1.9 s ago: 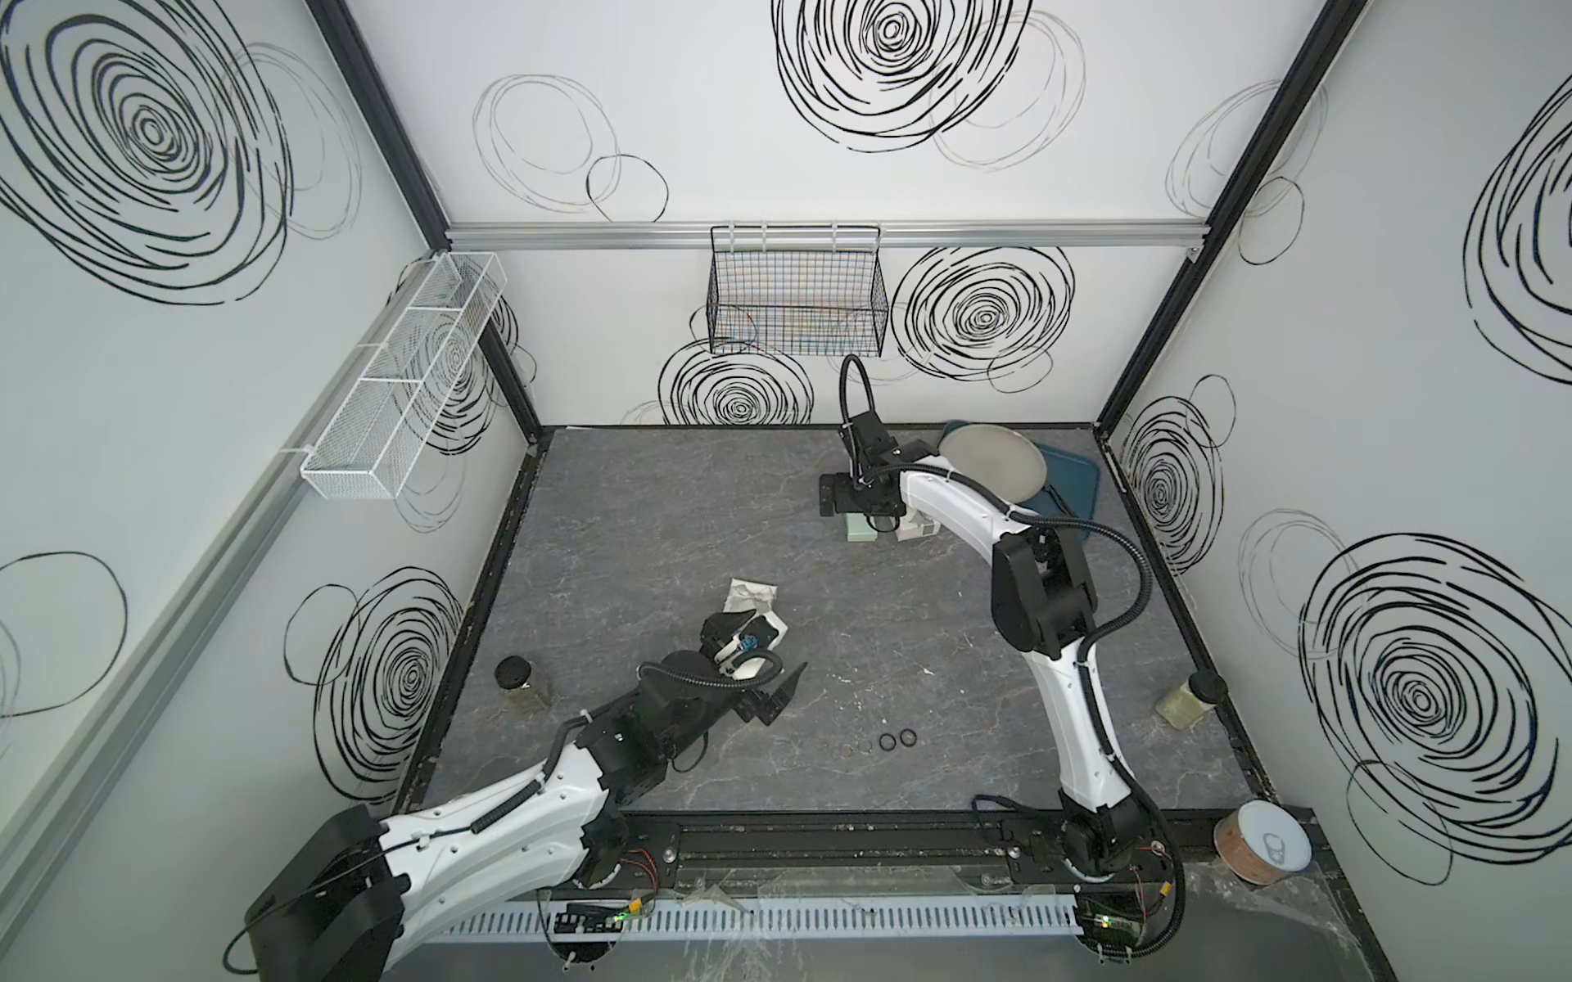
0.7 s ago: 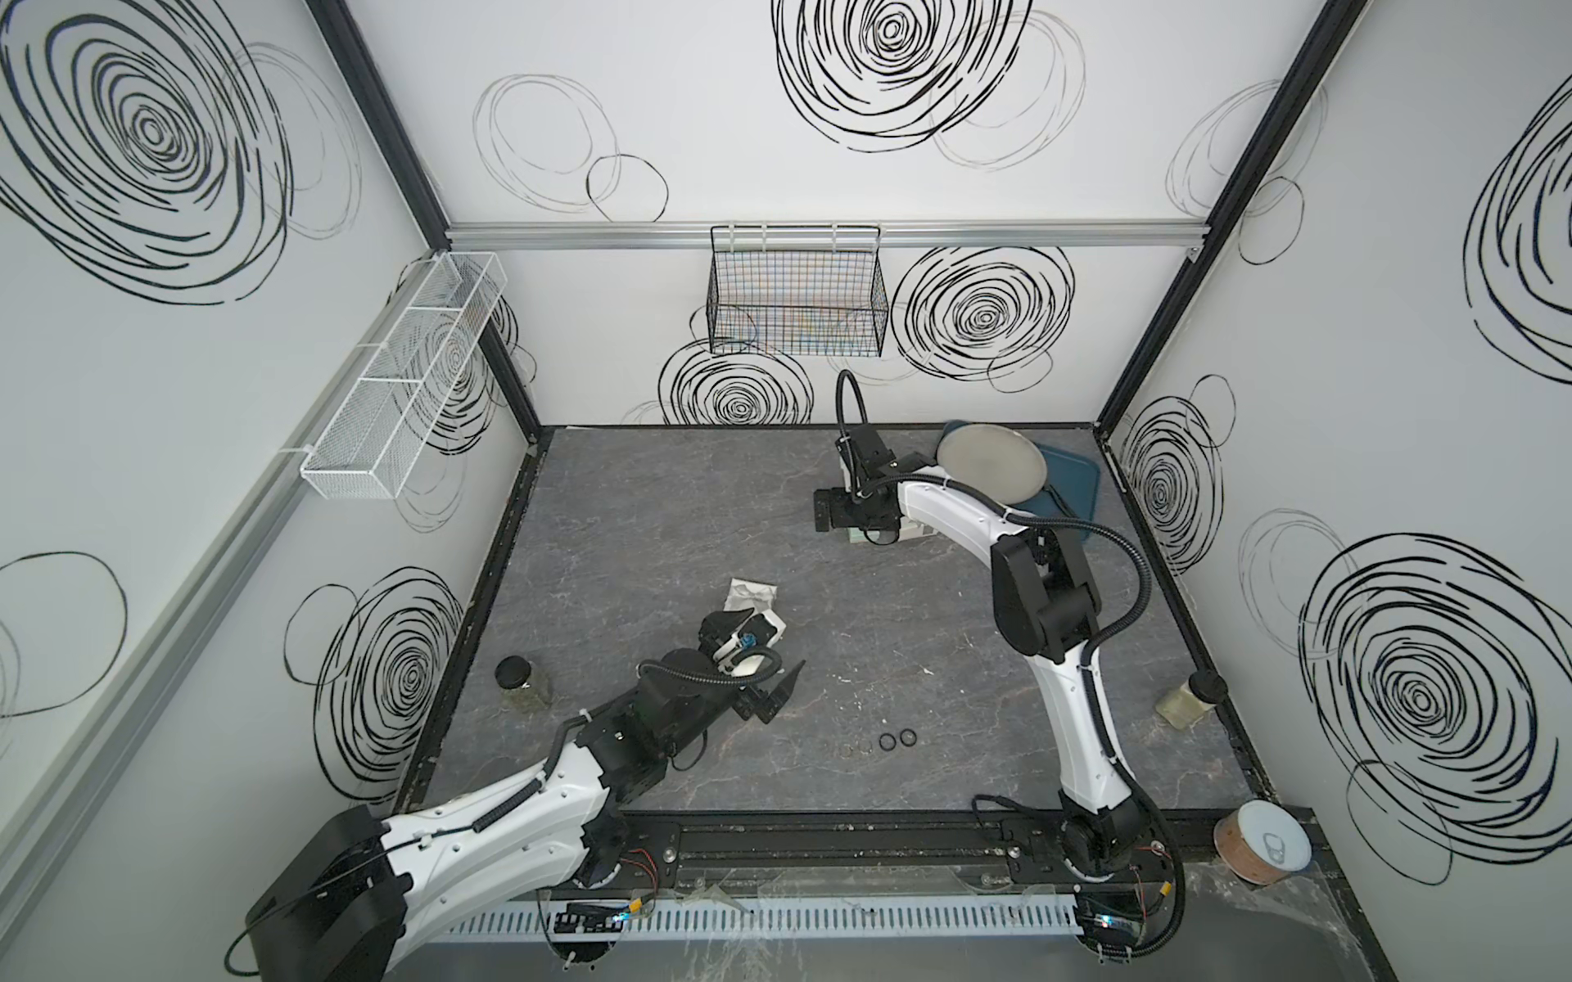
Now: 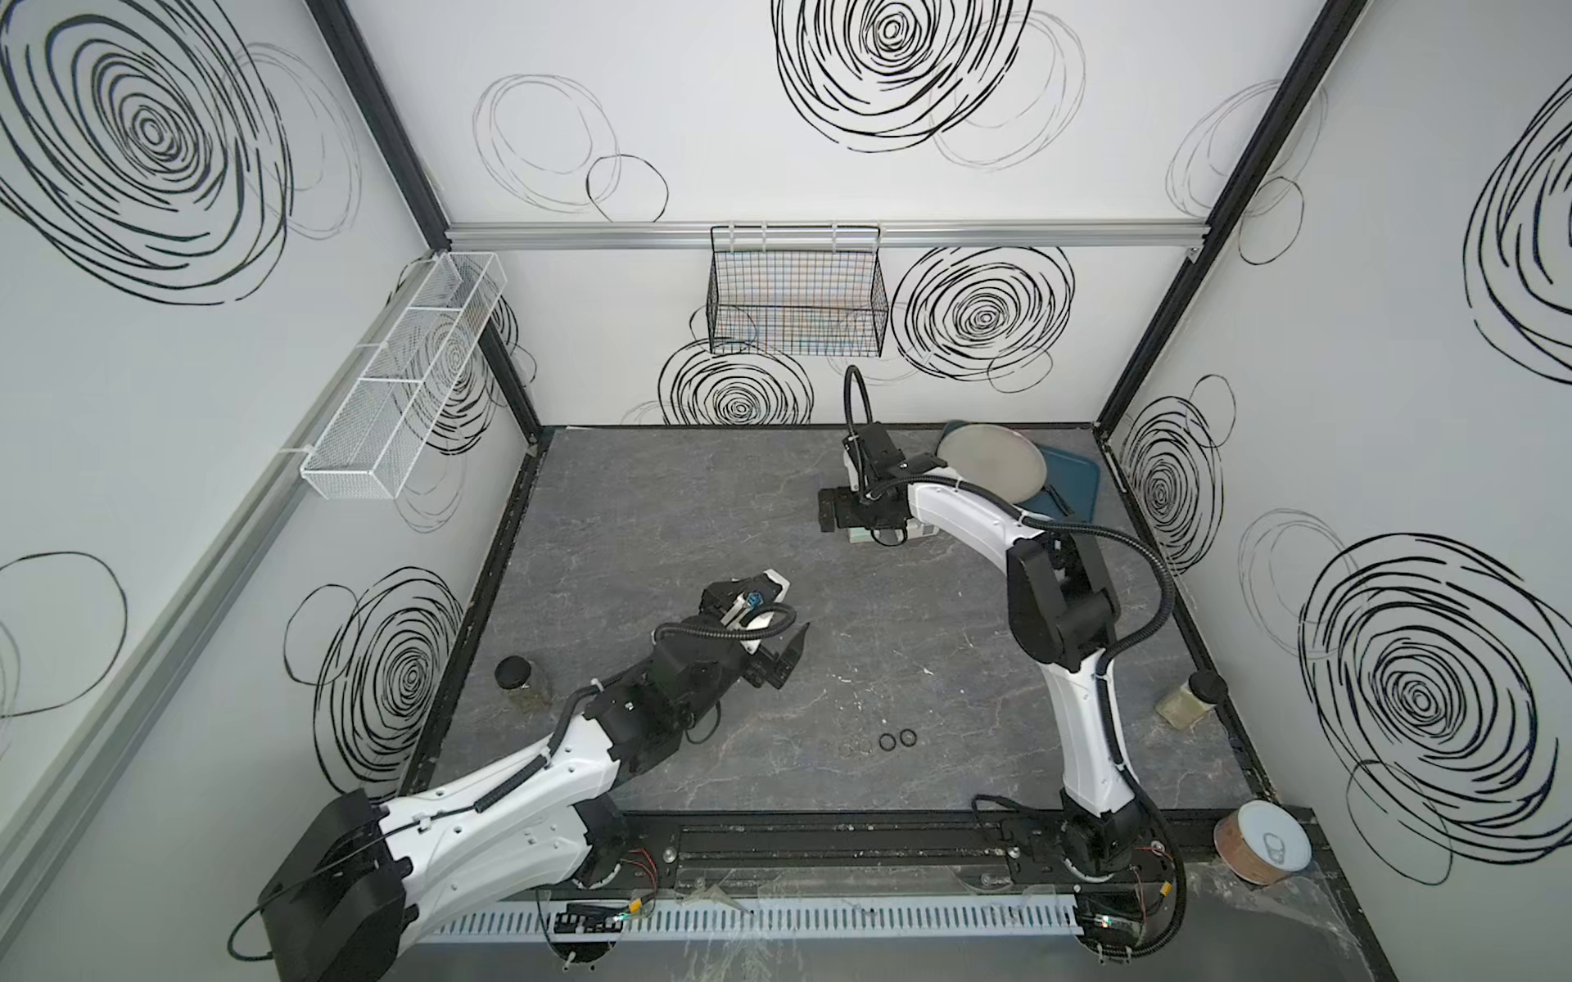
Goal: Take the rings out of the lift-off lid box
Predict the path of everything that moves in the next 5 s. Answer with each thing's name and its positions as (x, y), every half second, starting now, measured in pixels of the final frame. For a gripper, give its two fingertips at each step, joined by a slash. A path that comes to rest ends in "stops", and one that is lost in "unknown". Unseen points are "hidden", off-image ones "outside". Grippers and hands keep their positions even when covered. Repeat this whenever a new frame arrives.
left gripper: (808, 624)/(749, 579) (796, 614)/(766, 577) (796, 626)/(769, 594) (786, 631)/(761, 601) (781, 628)/(757, 599) (778, 624)/(753, 596) (778, 625)/(755, 597) (789, 632)/(766, 602) (808, 634)/(784, 605) (825, 634)/(800, 605) (827, 628)/(798, 599)
right gripper: (823, 530)/(823, 496) (867, 555)/(865, 518) (887, 592)/(884, 555) (901, 601)/(899, 565) (904, 604)/(901, 567) (879, 602)/(877, 566) (867, 601)/(864, 564) (878, 601)/(876, 562) (899, 598)/(897, 561) (922, 600)/(920, 563) (945, 614)/(943, 575)

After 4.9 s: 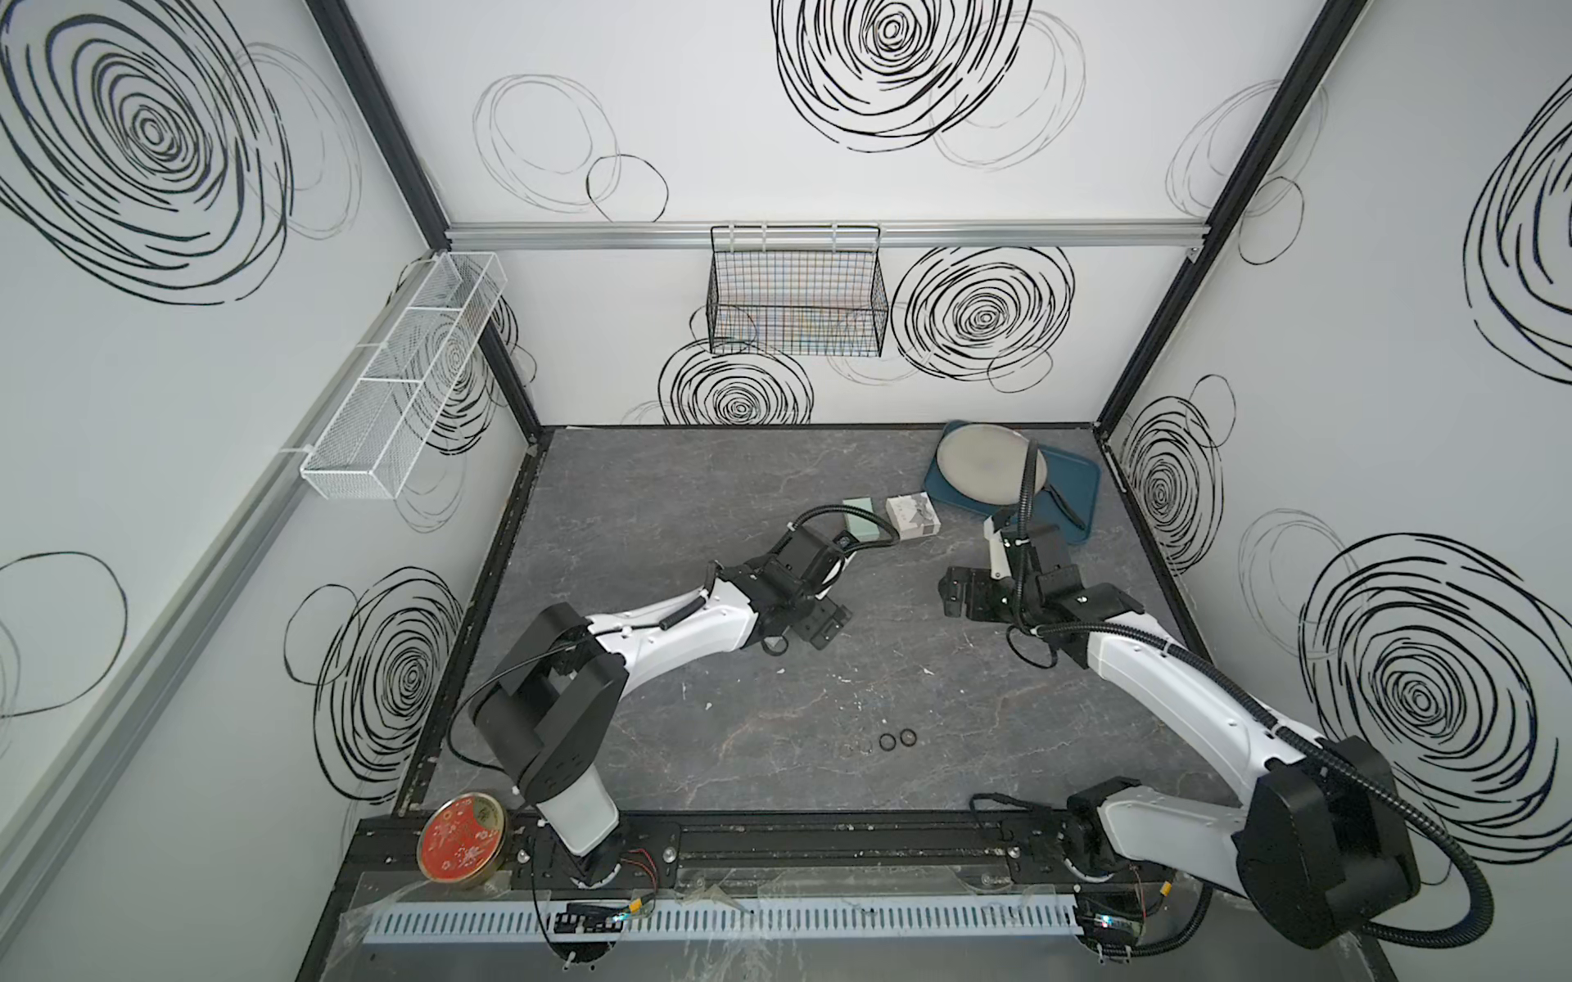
white box lid with bow: hidden (774, 616) hidden hidden hidden hidden (914, 619) (914, 619) (901, 619) (892, 619) (884, 616)
white square box base: hidden (774, 621) hidden hidden hidden hidden hidden (914, 624) (901, 624) (892, 624) (884, 624)
left gripper: (835, 628)/(806, 599) (793, 626)/(769, 597) (796, 636)/(771, 606) (793, 634)/(769, 605) (801, 632)/(776, 603) (857, 629)/(831, 600) (928, 643)/(906, 609) (928, 648)/(906, 611) (911, 648)/(889, 611) (897, 636)/(875, 601) (823, 599)/(798, 545)
right gripper: (946, 614)/(943, 574) (941, 616)/(941, 577) (936, 611)/(936, 572) (935, 611)/(935, 572) (937, 610)/(937, 571) (955, 606)/(958, 567) (978, 606)/(978, 570) (980, 609)/(980, 572) (978, 609)/(978, 572) (975, 609)/(975, 572) (904, 606)/(904, 567)

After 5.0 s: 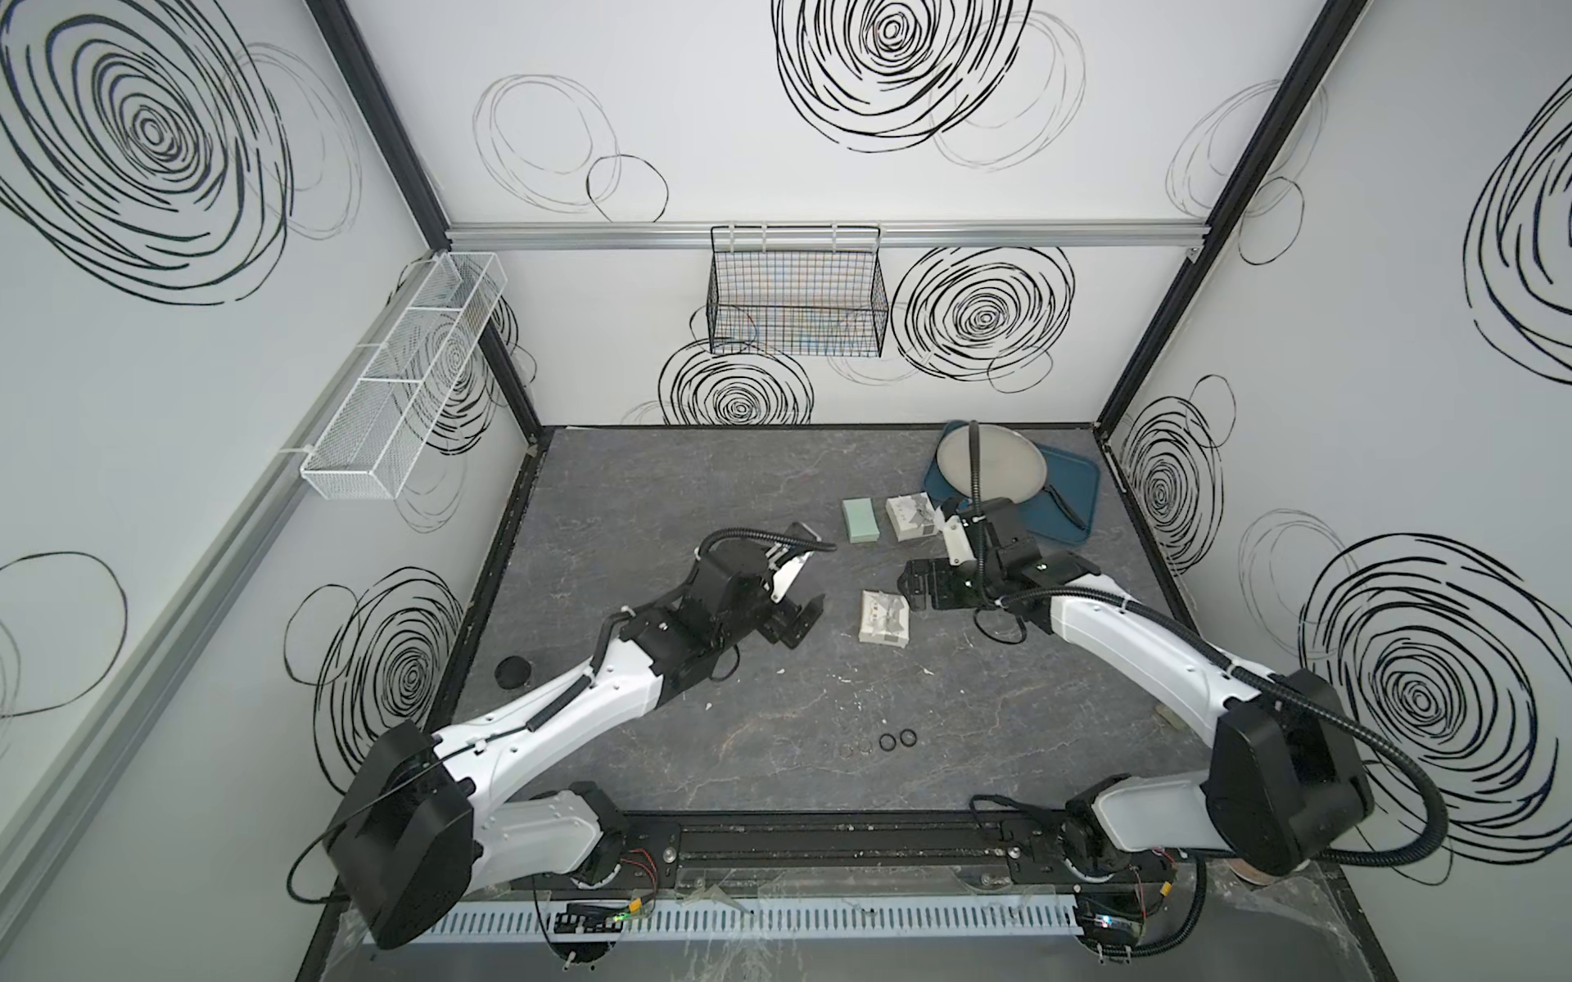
left gripper: (823, 599)/(798, 545) (812, 641)/(765, 591) (813, 661)/(755, 610) (817, 663)/(758, 611) (818, 662)/(760, 611) (824, 655)/(770, 603) (840, 655)/(791, 597) (860, 654)/(815, 592) (879, 653)/(840, 587) stops
right gripper: (904, 606)/(904, 567) (874, 613)/(876, 574) (856, 616)/(859, 578) (855, 618)/(856, 581) (857, 618)/(860, 581) (862, 609)/(865, 575) (889, 606)/(867, 587) stops

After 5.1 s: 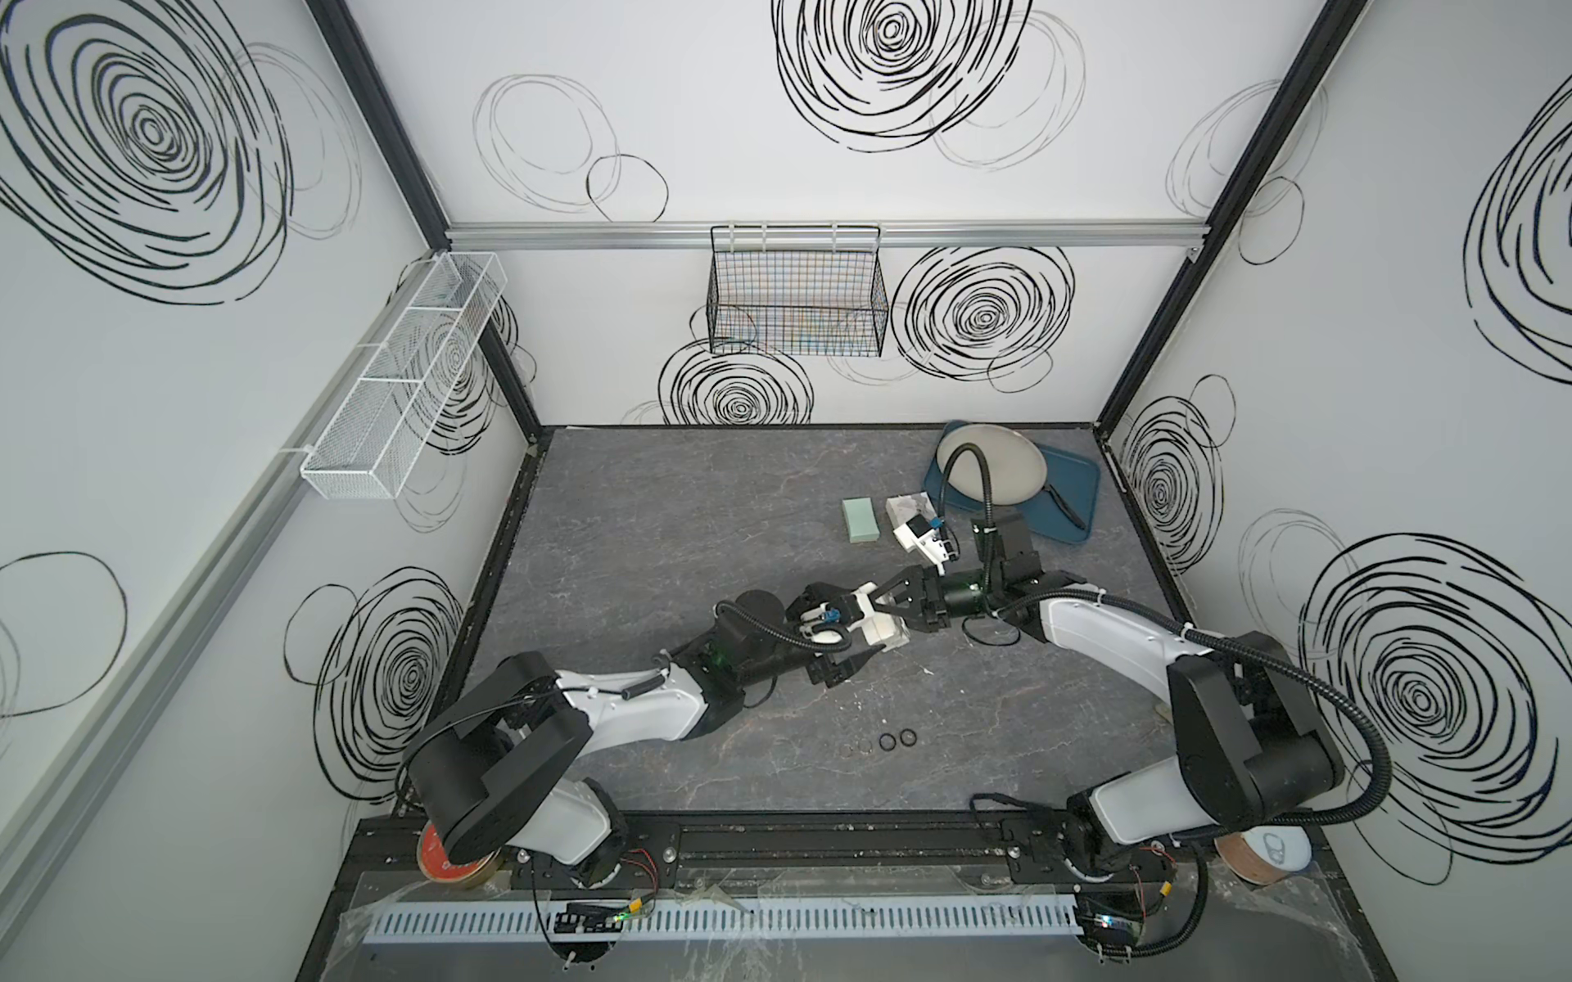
white box lid with bow: (882, 614) (882, 614) (887, 611) (899, 606) (920, 610) (927, 612) (926, 614) (926, 614) (926, 614) (926, 614) hidden
right gripper: (887, 616)/(865, 599) (887, 616)/(865, 599) (892, 614)/(867, 597) (901, 609)/(879, 592) (903, 612)/(899, 585) (905, 611)/(906, 577) (914, 605)/(905, 569) (941, 604)/(896, 571) (917, 615)/(879, 589) (894, 626)/(862, 607) (880, 641)/(854, 620)

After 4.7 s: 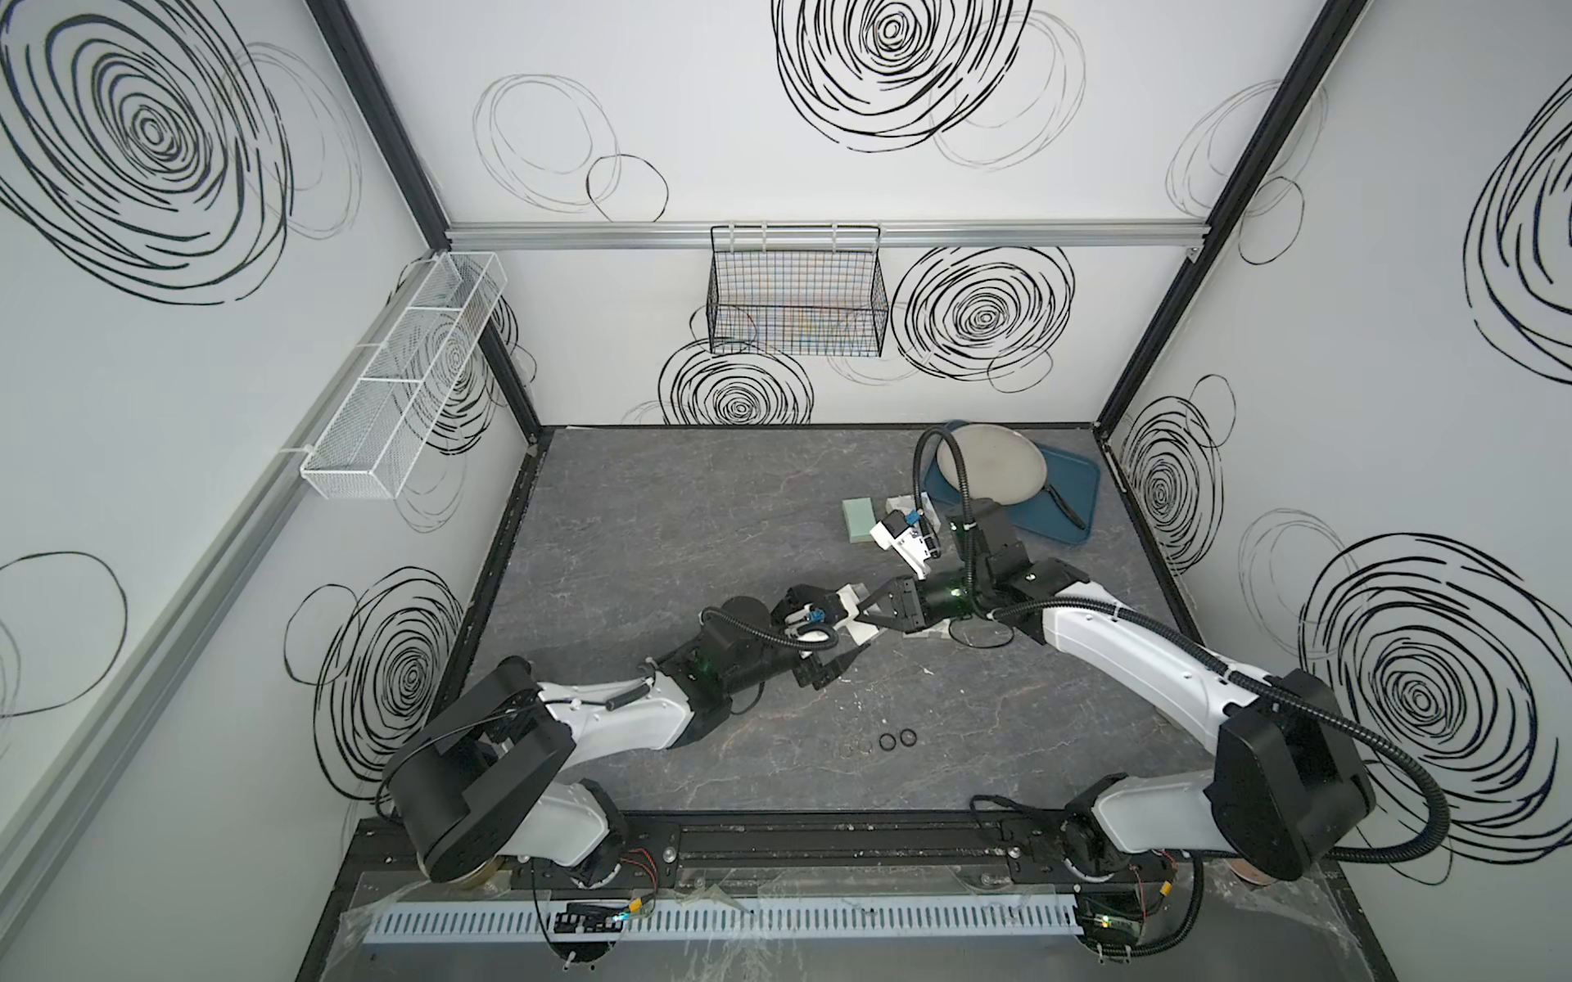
white square box base: (857, 614) hidden hidden hidden hidden hidden (840, 643) stops
left gripper: (869, 641)/(833, 589) (849, 650)/(807, 597) (829, 659)/(782, 604) (808, 668)/(757, 611) (806, 670)/(752, 616) (801, 658)/(751, 608) (815, 621)/(774, 581) (827, 621)/(796, 590) (832, 636)/(808, 611) stops
right gripper: (884, 631)/(855, 614) (878, 648)/(853, 624) (871, 665)/(851, 635) (865, 682)/(850, 646) (851, 682)/(841, 641) (854, 675)/(842, 636) (872, 651)/(853, 615) (871, 646)/(856, 611) (860, 652)/(854, 618) stops

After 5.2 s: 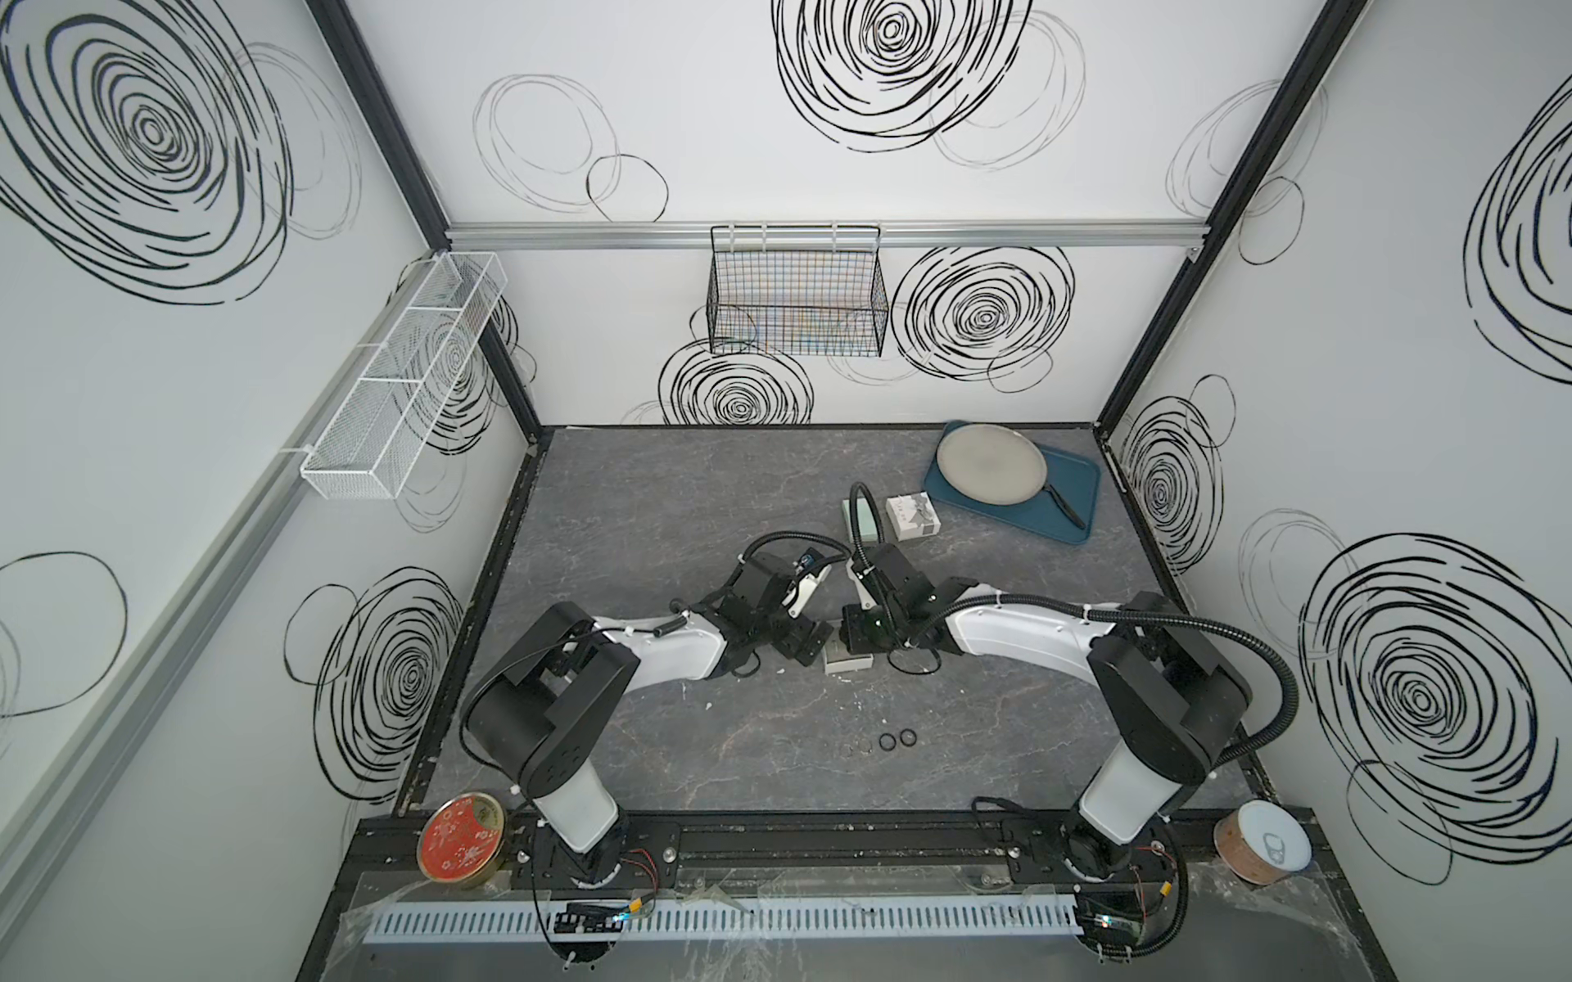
right gripper: (847, 653)/(842, 616) (845, 654)/(840, 618) (842, 655)/(837, 619) (840, 655)/(835, 618) (845, 655)/(839, 618) (866, 682)/(853, 646) (865, 752)/(831, 728) (848, 757)/(818, 737) (845, 752)/(816, 734) (847, 736)/(816, 717) (855, 687)/(818, 655)

